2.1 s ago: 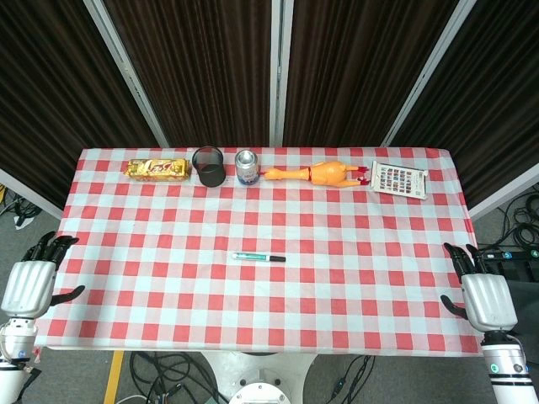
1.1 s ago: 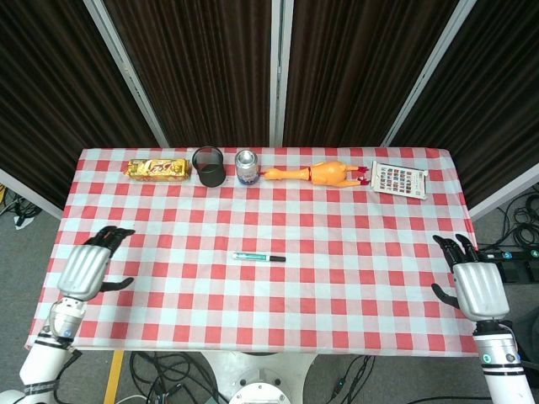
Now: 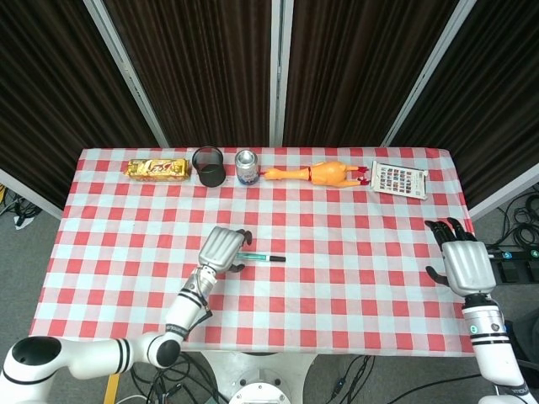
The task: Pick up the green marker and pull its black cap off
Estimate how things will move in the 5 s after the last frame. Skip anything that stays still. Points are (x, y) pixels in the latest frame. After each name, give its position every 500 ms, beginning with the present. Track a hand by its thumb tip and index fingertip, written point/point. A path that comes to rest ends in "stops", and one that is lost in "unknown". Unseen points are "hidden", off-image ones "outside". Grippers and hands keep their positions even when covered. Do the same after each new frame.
green marker: (255, 257) (255, 257) (255, 257) (255, 256) (255, 254) (255, 253) (257, 254) (260, 252) (287, 253) (299, 250) (303, 247)
black marker cap: (278, 259) (278, 259) (278, 259) (278, 258) (278, 254) (277, 251) (279, 250) (282, 246) (311, 249) (323, 246) (327, 243)
left robot hand: (243, 266)/(250, 242) (245, 266)/(250, 246) (243, 263)/(248, 245) (243, 261)/(248, 247) (244, 260)/(248, 248) (244, 260)/(248, 248) (246, 262)/(249, 249) (250, 261)/(252, 248) (275, 263)/(276, 251) (287, 259)/(287, 246) (290, 257)/(291, 245)
right robot hand: (427, 268)/(425, 222) (430, 267)/(429, 222) (428, 266)/(427, 222) (431, 265)/(430, 221) (431, 265)/(430, 221) (432, 266)/(431, 222) (432, 267)/(432, 223) (429, 266)/(427, 223) (396, 257)/(388, 216) (355, 252)/(345, 224) (336, 254)/(327, 231)

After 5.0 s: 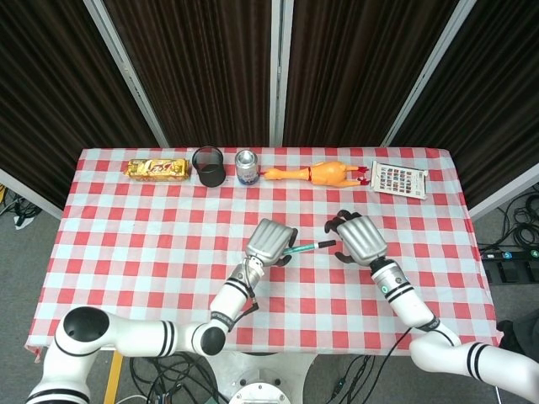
right robot hand: (336, 254)/(327, 231) (329, 253)/(323, 234) (327, 249)/(323, 233) (322, 249)/(319, 235) (320, 251)/(317, 237) (318, 251)/(318, 240) stops

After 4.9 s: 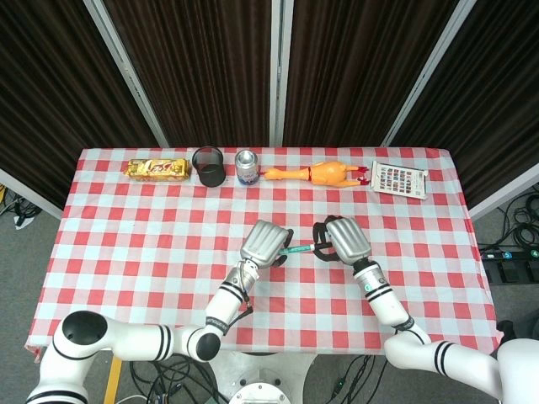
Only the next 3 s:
green marker: (299, 248) (296, 249) (286, 242) (262, 237) (256, 239) (253, 243) (253, 247)
black marker cap: (323, 246) (325, 247) (337, 247) (340, 254) (334, 250) stops
left robot hand: (286, 257)/(286, 246) (284, 257)/(284, 246) (273, 250)/(272, 240) (251, 247)/(250, 236) (245, 249)/(244, 238) (243, 252)/(243, 240) (242, 257)/(246, 236)
right robot hand: (315, 251)/(316, 242) (316, 250)/(318, 242) (328, 247)/(332, 242) (333, 254)/(339, 249) (336, 258)/(329, 225) (347, 241)/(346, 203) (354, 239)/(355, 199)

